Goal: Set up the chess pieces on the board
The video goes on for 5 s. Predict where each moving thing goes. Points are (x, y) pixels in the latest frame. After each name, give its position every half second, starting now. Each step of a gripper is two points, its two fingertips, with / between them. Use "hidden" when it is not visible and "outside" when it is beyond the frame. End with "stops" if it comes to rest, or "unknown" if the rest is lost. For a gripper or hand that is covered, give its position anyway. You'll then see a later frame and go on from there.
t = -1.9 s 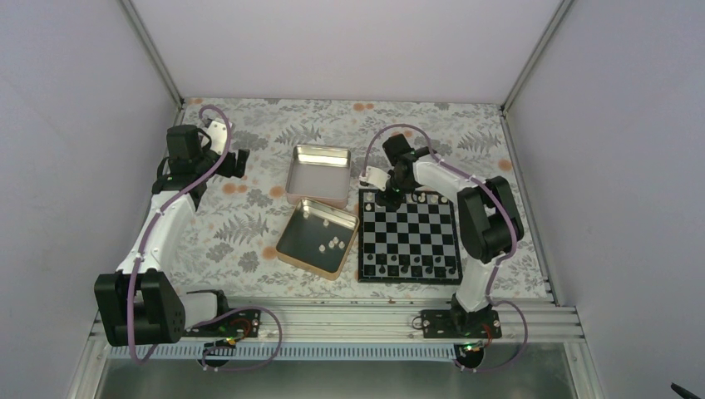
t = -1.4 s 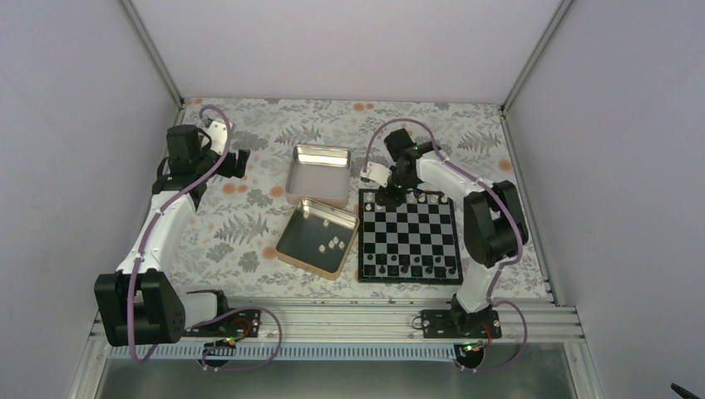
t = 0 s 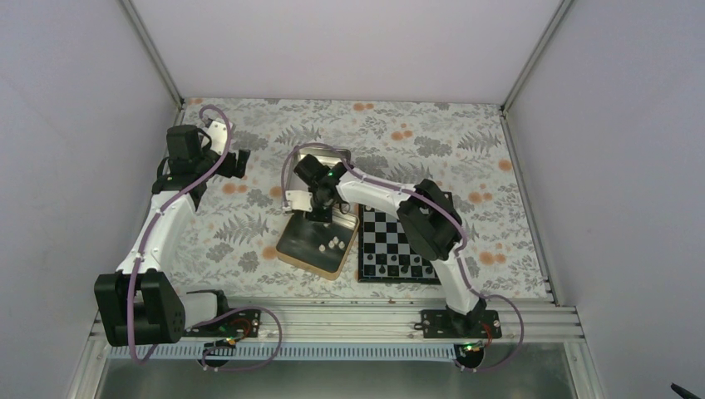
robot's right gripper: (310, 223)/(310, 213) (309, 220)/(309, 210) (310, 218)/(310, 208) (309, 216)/(309, 206) (308, 214)/(308, 203) (305, 213)/(306, 203) (306, 214)/(306, 206) (306, 211)/(306, 209) (308, 208)/(308, 206) (377, 169)/(378, 168) (388, 198)/(389, 197)

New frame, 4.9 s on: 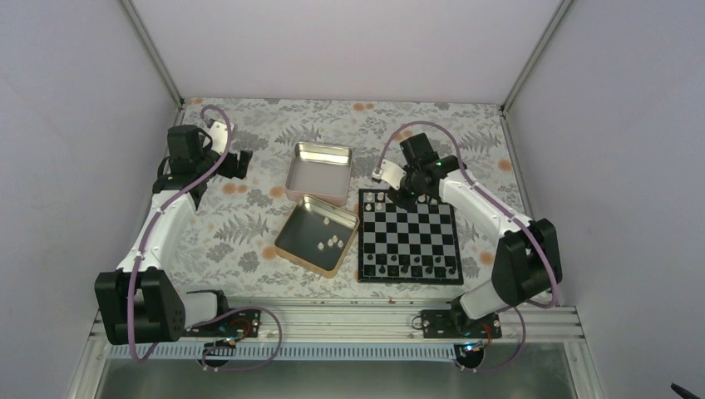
robot's right gripper: (390, 196)/(391, 195) (388, 201)/(389, 199) (391, 207)/(391, 206) (392, 208)/(393, 207) (392, 207)/(393, 205) (391, 209)/(395, 202) (366, 185)/(370, 176) (330, 219)/(332, 211) (326, 222)/(327, 214) (326, 222)/(327, 215) (326, 210)/(326, 208)

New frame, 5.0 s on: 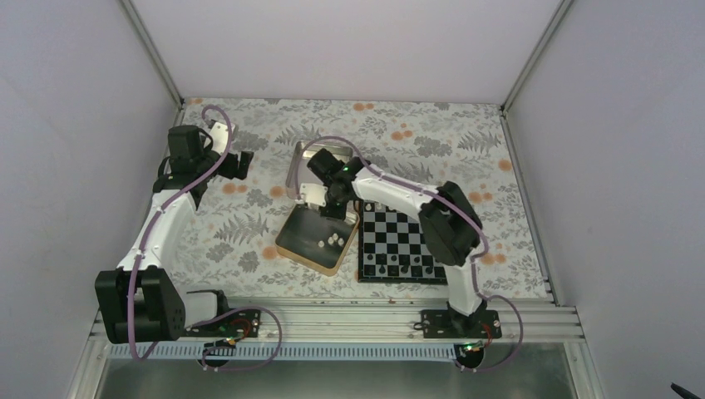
robot's right gripper: (326, 213)/(326, 211) (384, 188)/(385, 186) (404, 198)/(405, 197) (401, 204)/(402, 202) (401, 207)/(403, 205) (400, 208)/(404, 202) (359, 187)/(363, 178) (330, 239)/(330, 229) (330, 241)/(331, 232) (331, 244)/(331, 236) (329, 241)/(329, 238)

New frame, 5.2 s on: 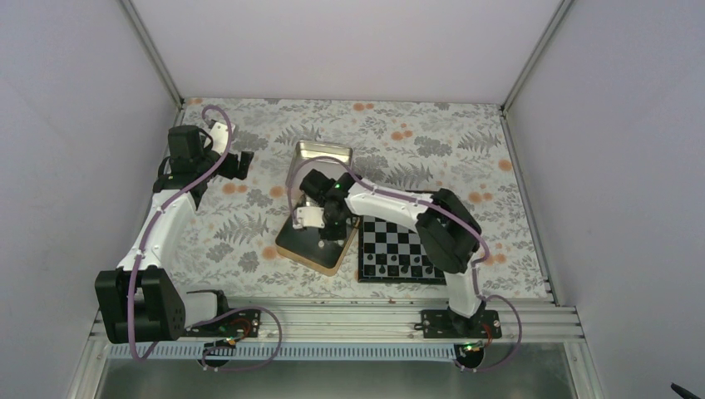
robot's right gripper: (327, 234)/(327, 232) (377, 191)/(378, 189) (415, 207)/(416, 205) (413, 209)/(414, 207) (413, 208)/(414, 206) (411, 208)/(415, 204) (392, 194)/(395, 187) (320, 240)/(320, 231) (321, 244)/(320, 235) (322, 246)/(322, 242) (321, 229)/(321, 227)

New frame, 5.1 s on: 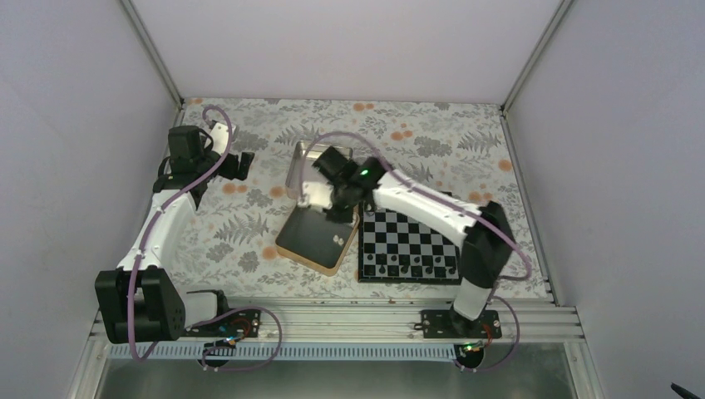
robot's right gripper: (329, 210)/(330, 208) (422, 205)/(423, 203) (427, 212)/(429, 210) (424, 208)/(425, 206) (423, 209)/(426, 204) (377, 200)/(380, 192) (340, 237)/(341, 228) (335, 242)/(336, 233) (336, 241)/(336, 235) (331, 230)/(332, 227) (397, 186)/(398, 184)

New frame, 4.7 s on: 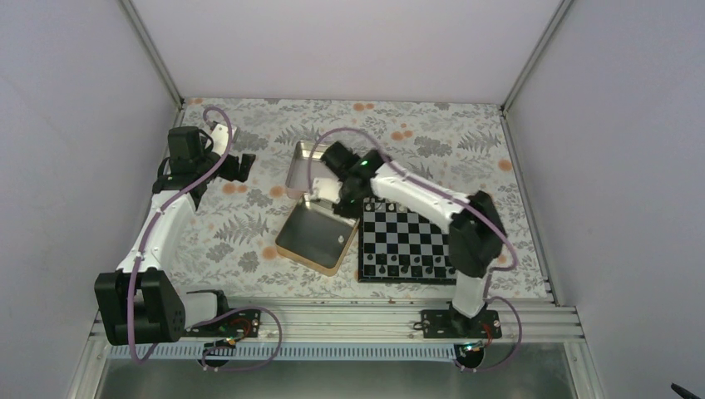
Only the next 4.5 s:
robot's right gripper: (341, 210)/(341, 207) (425, 201)/(426, 199) (436, 207)/(437, 206) (436, 209)/(438, 207) (433, 210)/(438, 206) (418, 189)/(423, 182) (353, 217)/(355, 209) (335, 232)/(336, 224) (340, 240)/(341, 232) (340, 239)/(341, 236)

